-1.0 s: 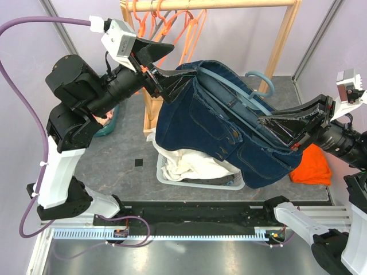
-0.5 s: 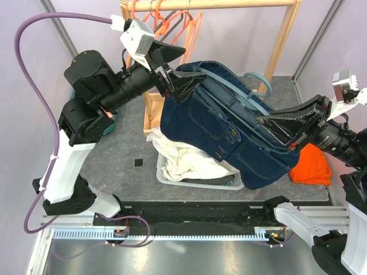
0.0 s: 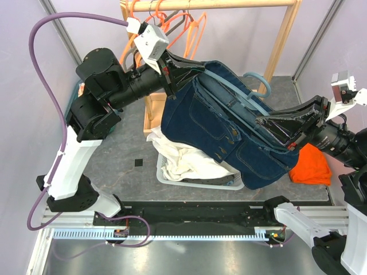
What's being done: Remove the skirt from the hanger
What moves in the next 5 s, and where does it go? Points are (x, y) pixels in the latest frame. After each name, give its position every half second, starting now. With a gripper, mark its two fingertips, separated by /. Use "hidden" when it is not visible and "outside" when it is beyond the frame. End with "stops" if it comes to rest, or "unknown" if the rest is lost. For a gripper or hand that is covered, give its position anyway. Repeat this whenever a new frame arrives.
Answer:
blue denim skirt: (227, 124) (227, 127) (227, 132) (228, 124) (204, 113) (209, 129) (204, 146) (193, 142) (190, 149) (195, 158) (196, 155)
blue-grey plastic hanger: (243, 105) (247, 110) (253, 117) (255, 114) (268, 109) (288, 93) (263, 79) (251, 61) (249, 45) (245, 41) (244, 40)
white laundry basket: (201, 160) (201, 160) (201, 160) (201, 160) (201, 160) (201, 160) (201, 160) (201, 160) (203, 162) (208, 168) (208, 165)
robot's left gripper: (204, 66)/(204, 66) (224, 77)/(224, 77) (238, 79)/(238, 79) (223, 73)/(223, 73) (183, 31)/(183, 31) (203, 70)/(203, 70) (191, 117)/(191, 117) (188, 152)/(188, 152) (181, 156)/(188, 170) (188, 159)/(192, 180) (191, 150)/(196, 172)
robot's right gripper: (256, 115)/(257, 113) (253, 116)/(254, 115) (239, 111)/(240, 110) (258, 111)/(259, 109) (287, 141)/(288, 140) (283, 88)/(285, 88) (265, 72)/(267, 72) (246, 57)/(248, 58) (246, 35)/(248, 35) (245, 33)/(246, 34) (243, 34)/(245, 35)

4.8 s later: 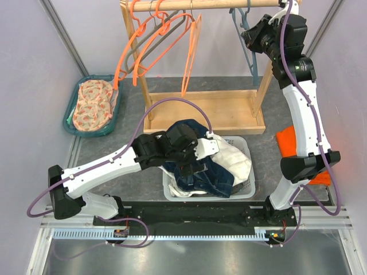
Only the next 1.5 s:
blue denim skirt: (197, 159) (192, 145) (190, 137) (190, 136)
white laundry basket: (209, 168) (207, 156) (205, 148) (204, 146)
robot's left gripper: (190, 147)/(195, 169) (191, 159)/(196, 178) (183, 137)/(192, 153) (172, 132)/(183, 150)
robot's right gripper: (244, 34)/(245, 35) (243, 34)/(245, 35) (242, 35)/(244, 35) (240, 45)/(261, 50)

